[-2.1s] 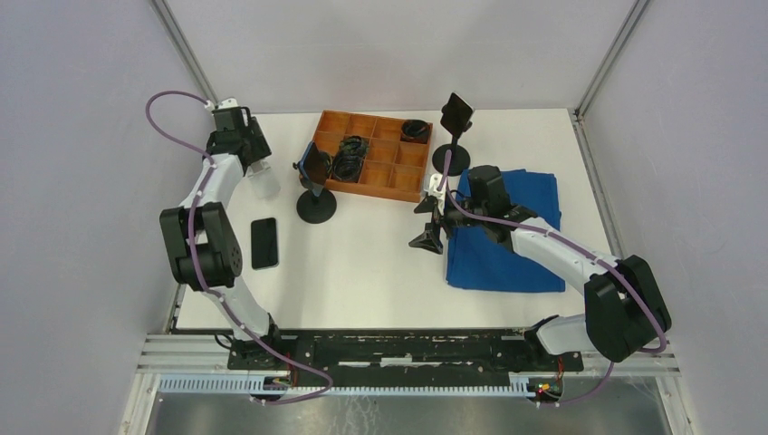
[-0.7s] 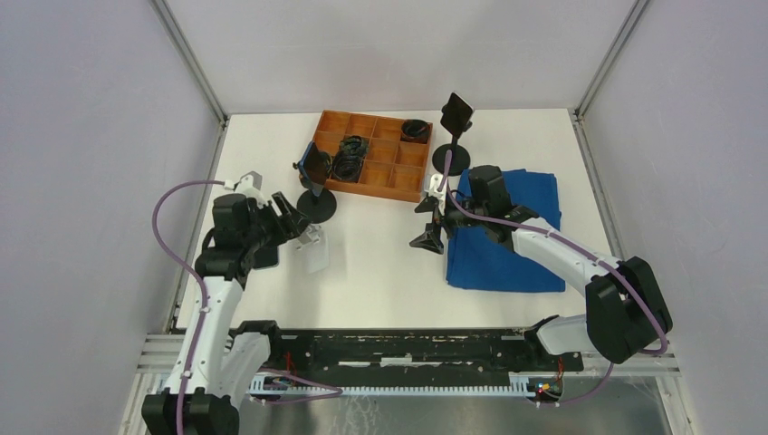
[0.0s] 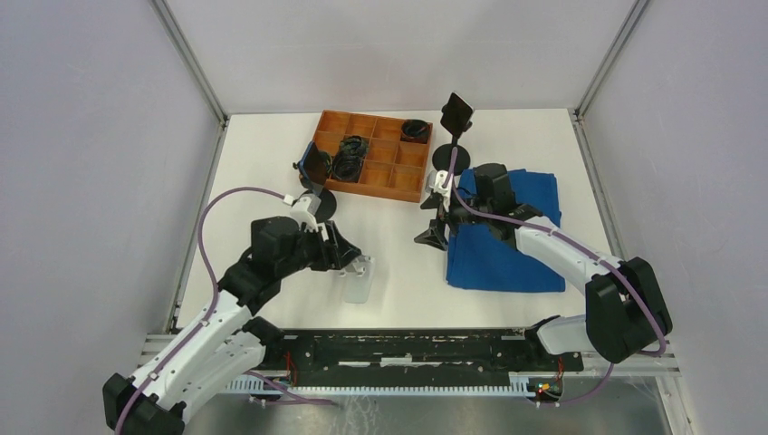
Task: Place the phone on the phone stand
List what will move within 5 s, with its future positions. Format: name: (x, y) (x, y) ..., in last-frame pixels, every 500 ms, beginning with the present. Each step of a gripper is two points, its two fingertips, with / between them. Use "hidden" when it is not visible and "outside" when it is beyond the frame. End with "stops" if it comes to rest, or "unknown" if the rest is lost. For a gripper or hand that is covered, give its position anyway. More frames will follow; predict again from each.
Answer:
silver folding phone stand: (356, 279) (381, 288) (383, 283) (384, 276) (385, 270) hidden (382, 250) stops
robot's left gripper: (340, 250)/(360, 251) (365, 256)/(384, 263) (384, 262)/(406, 273) (384, 252)/(407, 262) (380, 242)/(405, 251) (378, 232)/(404, 238) (375, 231)/(406, 236) (379, 231)/(413, 236) (379, 223)/(414, 230) (360, 207)/(395, 212) (319, 195)/(354, 197)

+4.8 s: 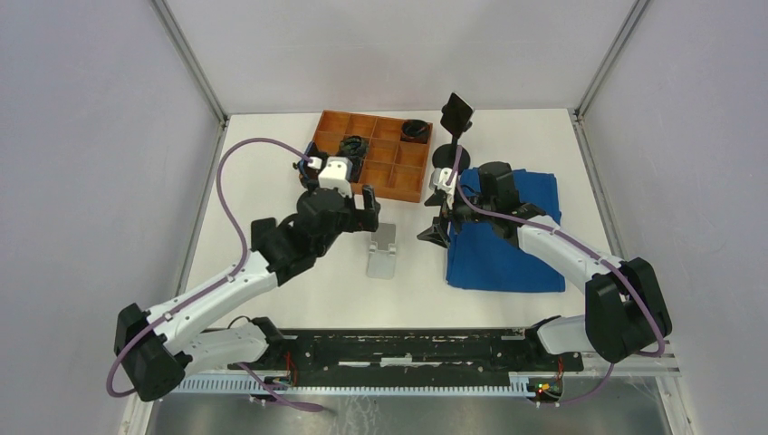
robot's left gripper: (343, 201)/(378, 204) (302, 194)/(339, 196) (265, 202)/(303, 199) (243, 206)/(279, 197) (239, 211)/(274, 202) (238, 219)/(271, 208) (238, 223)/(271, 213) (243, 228)/(274, 217) (254, 237)/(282, 227) stops

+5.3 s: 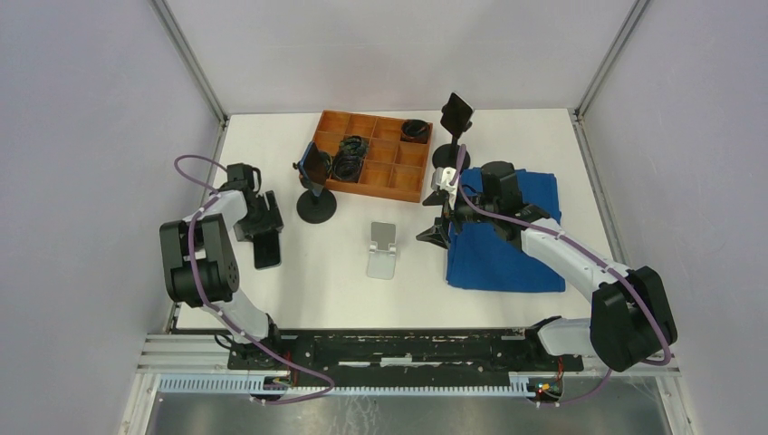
black smartphone: (266, 243) (284, 252) (298, 262) (309, 268) (324, 268) (340, 272) (352, 276) (365, 279) (368, 273) (371, 251) (389, 228)
robot's left gripper: (256, 239)/(281, 231) (271, 245)/(295, 234) (285, 256)/(307, 242) (296, 259)/(317, 243) (313, 261)/(333, 247) (328, 263)/(348, 250) (339, 266)/(358, 253) (353, 271)/(372, 260) (352, 267)/(372, 257) (345, 238)/(365, 237) (354, 228)/(370, 240)
robot's right gripper: (417, 236)/(423, 204) (416, 237)/(422, 204) (415, 240)/(419, 207) (401, 270)/(400, 237) (382, 293)/(380, 268) (368, 295)/(376, 278) (369, 295)/(379, 281) (371, 289)/(376, 283) (374, 282)/(375, 281) (381, 260)/(381, 260) (401, 238)/(401, 238)

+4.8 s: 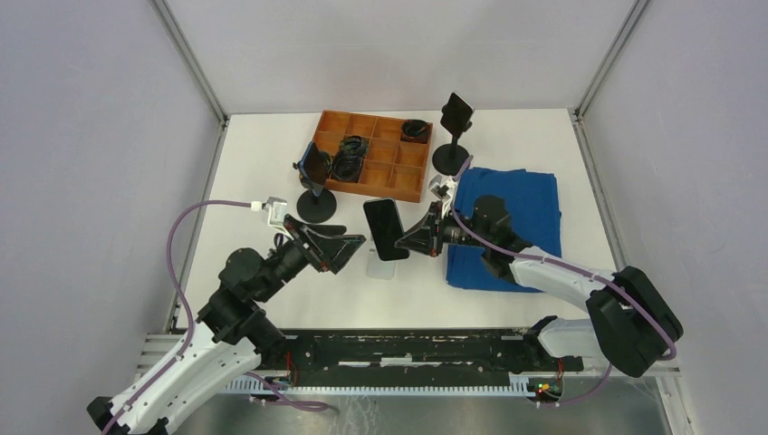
black smartphone: (386, 230) (396, 224) (396, 227) (397, 230) (400, 233) (404, 244) (408, 257) (406, 255) (396, 238) (391, 230) (384, 227)
robot's left gripper: (348, 227)/(365, 236) (365, 235)/(377, 251) (376, 241)/(386, 259) (393, 245)/(400, 259) (406, 250)/(406, 251) (405, 263)/(405, 263) (401, 271)/(402, 271) (373, 228)/(391, 252) (320, 208)/(353, 229) (300, 207)/(336, 223) (298, 206)/(334, 222)
robot's right gripper: (395, 242)/(395, 241) (406, 236)/(406, 235) (406, 237)/(406, 236) (406, 239)/(406, 238) (408, 243)/(408, 240) (410, 252)/(406, 233) (411, 251)/(410, 249) (409, 250)/(409, 247) (397, 233)/(397, 229) (390, 224)/(390, 221) (381, 221)/(381, 218)

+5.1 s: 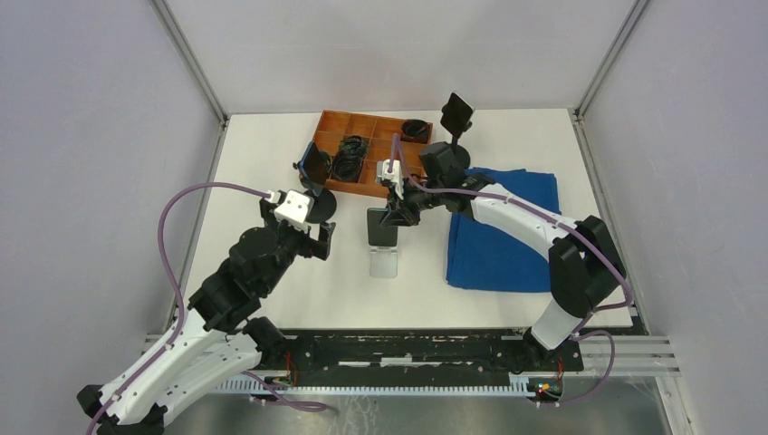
robot's left gripper: (298, 206)/(334, 222) (298, 206)/(334, 222) (297, 206)/(334, 222) (297, 206)/(334, 222) (299, 207)/(335, 222) (299, 207)/(335, 222) (299, 207)/(335, 222) (299, 207)/(335, 222) (286, 203)/(325, 215) (241, 182)/(277, 174) (229, 180)/(266, 170)
robot's right gripper: (381, 222)/(381, 219) (382, 223)/(382, 220) (382, 227)/(383, 219) (382, 233)/(385, 212) (383, 235)/(387, 206) (384, 235)/(388, 205) (391, 223)/(398, 192) (411, 210)/(419, 179) (462, 196)/(480, 166) (522, 170)/(559, 155) (530, 160)/(571, 154)

